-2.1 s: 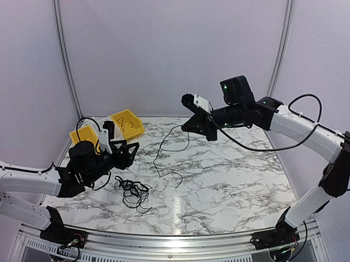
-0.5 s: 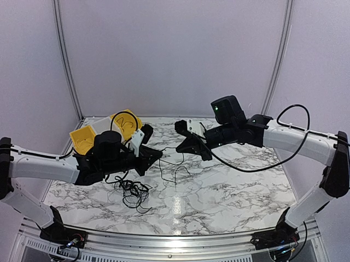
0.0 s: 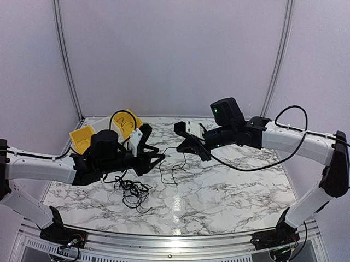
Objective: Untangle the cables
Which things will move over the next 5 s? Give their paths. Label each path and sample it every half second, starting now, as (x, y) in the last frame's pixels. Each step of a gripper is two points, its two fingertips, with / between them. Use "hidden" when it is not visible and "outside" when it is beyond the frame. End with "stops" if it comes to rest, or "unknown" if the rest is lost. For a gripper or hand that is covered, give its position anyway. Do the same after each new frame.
short thin black cable: (173, 166) (174, 166) (174, 166) (159, 154) (126, 125) (106, 112) (97, 113) (100, 121) (105, 131) (107, 134) (108, 134)
robot's left gripper: (158, 151)/(164, 157) (155, 152)/(161, 159) (167, 156)/(167, 156) (152, 136)/(152, 136) (119, 109)/(119, 109) (90, 92)/(90, 92) (88, 98)/(88, 98) (93, 107)/(93, 107) (97, 120)/(97, 120) (100, 126)/(100, 126) (93, 126)/(104, 124)
robot's right gripper: (177, 150)/(177, 150) (178, 150)/(178, 150) (178, 151)/(178, 150) (180, 158)/(181, 153) (182, 156)/(183, 151) (183, 156)/(183, 151) (182, 158)/(183, 152) (182, 160)/(183, 155) (183, 165)/(183, 159) (183, 170)/(183, 165) (183, 171)/(183, 166)

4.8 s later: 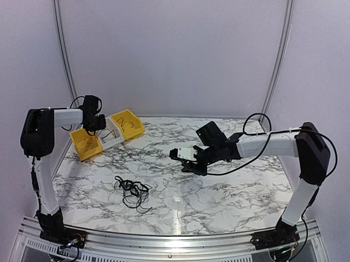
thin white cable: (155, 163) (155, 163) (155, 163) (155, 163) (155, 163) (155, 163) (154, 162) (159, 155) (170, 161) (168, 164) (166, 163)
robot's left gripper: (97, 126)/(102, 125) (84, 110)/(102, 105) (99, 114)/(116, 114) (94, 113)/(112, 112) (98, 121)/(112, 117) (105, 120)/(115, 118) (107, 120)/(117, 119) (114, 122)/(121, 123) (145, 135)/(154, 141) (151, 156)/(163, 158) (154, 159)/(164, 159)
robot's right gripper: (183, 171)/(183, 166) (182, 171)/(183, 166) (181, 164)/(182, 157) (168, 155)/(170, 147) (163, 162)/(166, 153) (156, 159)/(157, 155) (153, 160)/(154, 157) (159, 148)/(159, 148) (178, 149)/(178, 149) (180, 155)/(180, 155) (179, 153)/(179, 152)

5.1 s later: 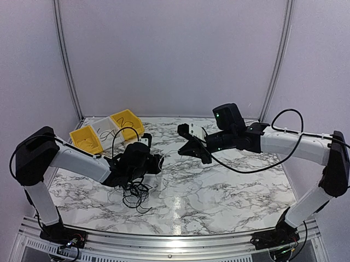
thin white cable: (165, 163) (164, 163) (164, 163) (163, 163) (163, 156) (173, 140) (180, 143) (180, 167) (181, 173) stops
robot's left gripper: (153, 159)/(163, 159) (133, 148)/(145, 148) (155, 156)/(166, 158) (147, 157)/(155, 157) (142, 159)/(148, 159) (136, 158)/(143, 158) (131, 152)/(140, 151) (140, 149)/(149, 150) (165, 166)/(173, 167) (175, 175)/(182, 175) (175, 178)/(182, 179)
robot's right gripper: (179, 153)/(179, 153) (180, 152)/(180, 152) (180, 153)/(180, 153) (179, 156)/(179, 155) (188, 138)/(188, 138) (208, 112)/(208, 112) (210, 117)/(210, 117) (198, 154)/(198, 154) (197, 156)/(197, 156) (197, 155)/(197, 155) (198, 153)/(198, 153)

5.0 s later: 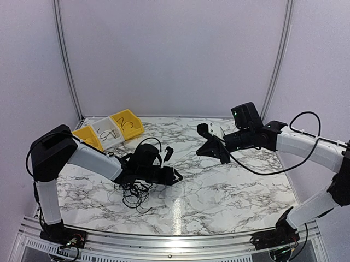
thin white cable: (183, 171) (181, 168) (176, 161) (180, 153) (180, 146) (187, 140) (218, 190) (192, 163) (193, 180) stops
robot's left gripper: (175, 178)/(182, 179) (173, 180)/(177, 180) (162, 167)/(166, 166) (175, 150)/(178, 148) (166, 134)/(168, 133) (136, 112)/(139, 110) (111, 114)/(116, 110) (162, 133)/(170, 137) (165, 159)/(172, 165) (177, 185)/(183, 187) (185, 180)/(186, 180)
robot's right gripper: (198, 153)/(198, 153) (198, 151)/(198, 151) (199, 153)/(199, 153) (199, 154)/(199, 153) (204, 160)/(204, 160) (220, 151)/(220, 151) (223, 151)/(223, 151) (209, 149)/(209, 149) (201, 163)/(201, 163) stops

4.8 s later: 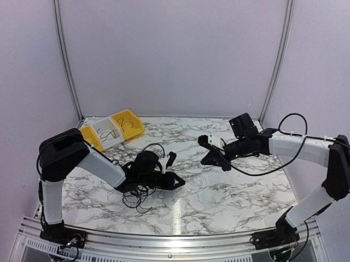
thin white cable: (194, 181) (190, 181) (149, 147) (99, 133) (86, 139) (84, 143) stops
robot's left gripper: (182, 183)/(184, 183) (180, 173)/(180, 173) (146, 132)/(146, 132) (93, 124)/(93, 124) (75, 134)/(75, 134) (77, 136)/(77, 136) (72, 140)/(81, 134) (74, 115)/(90, 110) (109, 105)/(128, 107) (95, 128)/(110, 119) (90, 114)/(109, 110)
robot's right gripper: (202, 163)/(202, 163) (202, 163)/(203, 156) (203, 164)/(206, 151) (197, 171)/(200, 157) (197, 172)/(200, 158) (198, 173)/(200, 158) (198, 173)/(200, 159) (198, 172)/(200, 158) (175, 157)/(177, 144) (153, 181)/(153, 172) (147, 186)/(147, 179)

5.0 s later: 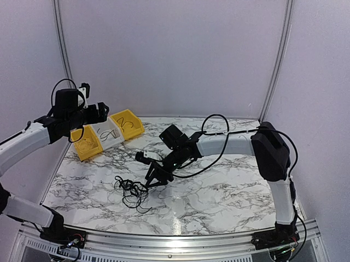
thick flat black cable: (132, 187) (132, 187) (132, 187) (134, 184) (143, 178) (158, 180) (169, 181) (171, 178) (183, 153) (194, 102) (193, 129)
long thin looped black cable: (135, 198) (135, 198) (135, 198) (138, 196) (147, 191) (158, 193) (166, 195) (167, 195) (174, 193) stops
robot's left gripper: (88, 112)/(107, 109) (84, 116)/(98, 111) (87, 116)/(100, 111) (90, 116)/(102, 112) (109, 120)/(121, 121) (152, 156)/(165, 164) (154, 168)/(167, 174) (158, 173)/(173, 177) (162, 173)/(176, 176) (161, 175)/(174, 177) (156, 163)/(171, 166)
robot's right gripper: (147, 186)/(147, 179) (144, 188)/(144, 183) (145, 190)/(145, 188) (144, 187)/(144, 187) (149, 175)/(149, 175) (178, 183)/(178, 182) (182, 178)/(182, 178) (182, 171)/(182, 171) (190, 127)/(190, 126) (212, 66)/(212, 66) (199, 110)/(199, 110)

